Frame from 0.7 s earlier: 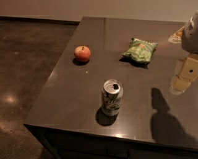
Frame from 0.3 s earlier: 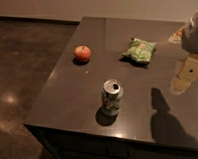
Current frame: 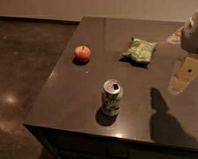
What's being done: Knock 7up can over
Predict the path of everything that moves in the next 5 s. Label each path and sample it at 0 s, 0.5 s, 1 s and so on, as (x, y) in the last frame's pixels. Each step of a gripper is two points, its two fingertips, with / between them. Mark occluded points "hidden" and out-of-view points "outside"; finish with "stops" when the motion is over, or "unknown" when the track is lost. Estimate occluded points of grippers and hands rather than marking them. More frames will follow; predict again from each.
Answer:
silver 7up can: (112, 98) (112, 98) (112, 98) (112, 98) (112, 98) (112, 98) (113, 96) (116, 93) (121, 90) (125, 88) (126, 87)
robot gripper: (172, 92)/(168, 41) (162, 102)/(160, 48) (145, 113)/(147, 56) (126, 122)/(131, 65) (112, 124)/(120, 70) (102, 118)/(112, 75) (103, 106)/(110, 78) (106, 98)/(112, 79) (111, 96)/(116, 81) (116, 95)/(120, 82) (118, 95)/(120, 82)

